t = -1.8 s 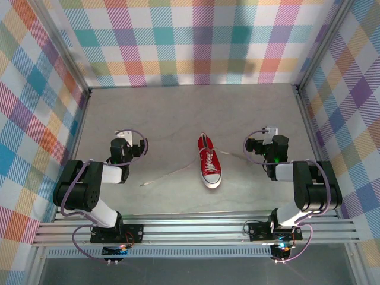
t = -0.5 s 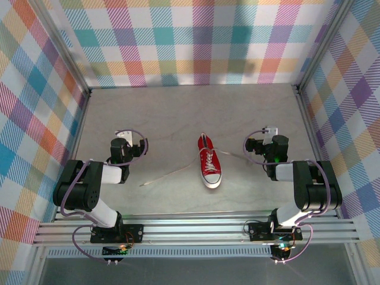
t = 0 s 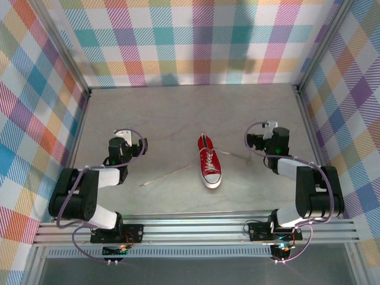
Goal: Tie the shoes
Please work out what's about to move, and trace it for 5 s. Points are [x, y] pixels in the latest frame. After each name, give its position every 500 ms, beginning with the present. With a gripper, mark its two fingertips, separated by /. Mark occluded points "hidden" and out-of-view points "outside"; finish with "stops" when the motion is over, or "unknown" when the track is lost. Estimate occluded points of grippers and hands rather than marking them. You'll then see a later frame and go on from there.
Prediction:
white shoelace: [203, 162] [203, 162] [203, 162] [202, 162] [205, 163] [207, 158] [210, 154] [211, 153] [213, 152] [217, 149] [219, 151]
robot's left gripper: [123, 139]/[142, 138] [144, 135]/[159, 137] [165, 164]/[179, 171] [168, 169]/[177, 174] [173, 166]/[173, 166] [182, 151]/[182, 151] [190, 142]/[190, 142] [194, 138]/[194, 138] [204, 139]/[204, 139] [215, 123]/[215, 123] [230, 139]/[230, 139]
robot's right gripper: [249, 134]/[268, 134] [227, 143]/[241, 143] [214, 167]/[221, 166] [209, 167]/[219, 166] [239, 154]/[255, 156] [247, 157]/[260, 160] [247, 155]/[253, 156] [242, 163]/[251, 167] [247, 157]/[247, 157] [244, 155]/[244, 155] [245, 159]/[246, 159]

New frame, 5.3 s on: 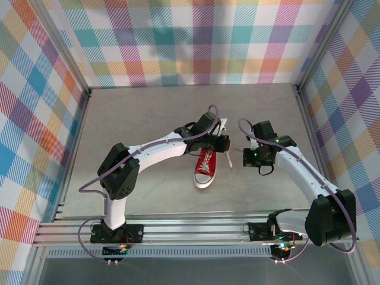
white shoelace: [220, 154] [214, 150] [214, 157] [212, 161] [210, 166] [208, 169] [207, 169] [208, 169] [209, 168] [209, 166] [210, 166]
robot's left gripper: [229, 146]/[229, 146] [186, 122]/[186, 122] [205, 159]/[205, 159] [206, 163]/[215, 163] [168, 150]/[179, 148] [159, 163]/[170, 160] [172, 177]/[178, 173] [184, 175]/[189, 172] [190, 172]/[190, 172] [197, 161]/[197, 161] [204, 162]/[204, 162]
robot's right gripper: [246, 162]/[247, 162] [243, 161]/[243, 161] [237, 160]/[237, 160] [235, 163]/[235, 163] [201, 164]/[201, 164] [190, 175]/[197, 177] [201, 169]/[211, 171] [211, 164]/[218, 164] [218, 157]/[226, 158] [225, 150]/[230, 152] [225, 148]/[228, 150]

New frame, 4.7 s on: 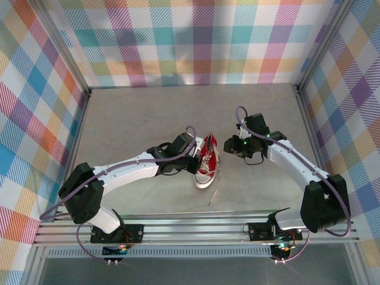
robot's left gripper: [200, 163]/[200, 163] [205, 160]/[205, 160] [200, 155]/[201, 155] [203, 153]/[203, 153] [207, 154]/[207, 154] [203, 152]/[203, 152] [203, 154]/[203, 154] [206, 155]/[206, 155] [209, 156]/[209, 156] [212, 155]/[212, 155] [211, 151]/[211, 151]
robot's right gripper: [225, 149]/[229, 151] [226, 147]/[229, 148] [222, 145]/[225, 146] [221, 145]/[224, 147] [220, 144]/[224, 147] [220, 144]/[224, 147] [220, 144]/[224, 146] [220, 144]/[224, 146] [220, 143]/[225, 146] stops

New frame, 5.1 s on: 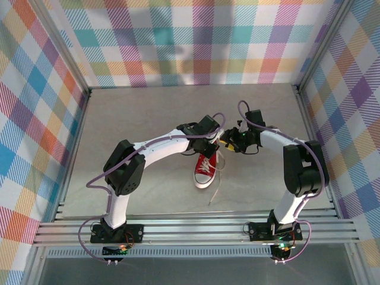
white shoelace: [214, 164] [214, 163] [214, 162] [214, 161] [213, 160] [212, 159] [209, 159] [207, 159] [206, 158] [205, 153] [203, 150]
robot's left gripper: [212, 151]/[212, 151] [216, 150]/[216, 150] [215, 151]/[216, 151] [206, 148]/[213, 153] [202, 142]/[211, 148] [214, 142]/[216, 143] [202, 136]/[202, 136] [189, 134]/[189, 134] [183, 136]/[183, 136] [169, 131]/[169, 131] [147, 126]/[148, 126]
robot's right gripper: [221, 140]/[226, 145] [218, 139]/[223, 145] [218, 140]/[218, 140] [222, 133]/[223, 133] [215, 132]/[215, 132] [213, 133]/[213, 133] [218, 140]/[229, 142] [219, 163]/[229, 164] [213, 166]/[219, 167] [223, 155]/[224, 155] [232, 150]/[233, 150]

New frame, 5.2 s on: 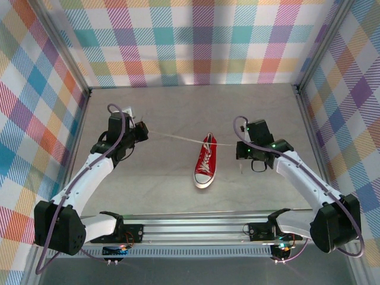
white shoelace: [202, 148] [204, 153] [205, 156] [205, 158] stops
robot's left gripper: [144, 127]/[144, 127] [134, 140]/[134, 140] [129, 147]/[130, 147] [127, 154]/[127, 154] [128, 158]/[129, 157] [128, 158]/[133, 155] [160, 147]/[167, 149] [180, 152]/[186, 159] [181, 154]/[186, 162] [182, 156]/[182, 156] [184, 141]/[184, 141]
robot's right gripper: [240, 149]/[240, 149] [249, 155]/[249, 155] [253, 157]/[253, 157] [251, 161]/[251, 161] [241, 155]/[244, 155] [219, 159]/[222, 159] [214, 158]/[219, 157] [222, 155]/[229, 154] [222, 154]/[231, 153] [222, 155]/[231, 154] [215, 152]/[223, 151]

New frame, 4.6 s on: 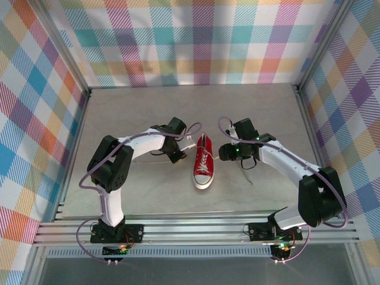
white shoelace: [204, 161] [207, 160] [209, 159] stops
robot's left gripper: [180, 157]/[180, 157] [186, 138]/[186, 138] [191, 135]/[192, 135] [192, 133]/[192, 133] [189, 136]/[192, 139] [193, 136]/[197, 140] [199, 141]/[203, 146] [202, 142]/[202, 142] stops
robot's right gripper: [221, 155]/[230, 154] [213, 151]/[221, 149] [202, 149]/[208, 145] [197, 143]/[201, 140] [204, 138]/[204, 138] [204, 139]/[205, 138] [204, 139]/[204, 139] [204, 140]/[205, 140] [213, 143]/[222, 139] [233, 161]/[244, 160] [235, 162]/[235, 162]

